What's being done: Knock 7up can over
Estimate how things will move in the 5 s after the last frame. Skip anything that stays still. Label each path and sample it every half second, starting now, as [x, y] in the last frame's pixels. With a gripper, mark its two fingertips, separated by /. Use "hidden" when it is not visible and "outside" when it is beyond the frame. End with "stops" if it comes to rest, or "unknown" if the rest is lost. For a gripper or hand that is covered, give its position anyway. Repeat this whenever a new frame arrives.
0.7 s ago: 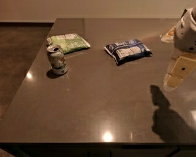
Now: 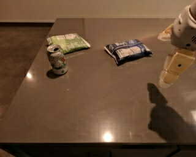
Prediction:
white and green 7up can: [57, 60] [57, 60] [57, 60] [57, 60] [57, 60] [57, 60] [57, 60] [57, 60] [61, 57] [68, 53] [81, 51]
robot gripper: [163, 86]/[158, 37] [138, 80]/[135, 35] [113, 74]/[111, 33] [89, 69]/[89, 31] [72, 67]/[75, 32] [64, 69]/[69, 36] [59, 69]/[65, 41] [56, 68]/[62, 45] [59, 63]/[63, 45] [67, 57]/[69, 42] [81, 56]/[81, 42]

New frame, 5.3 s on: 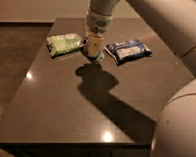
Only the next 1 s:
white and green 7up can: [91, 50] [94, 56] [93, 66]
robot gripper: [92, 56]/[89, 42] [96, 62]/[92, 48] [96, 72]/[88, 58]

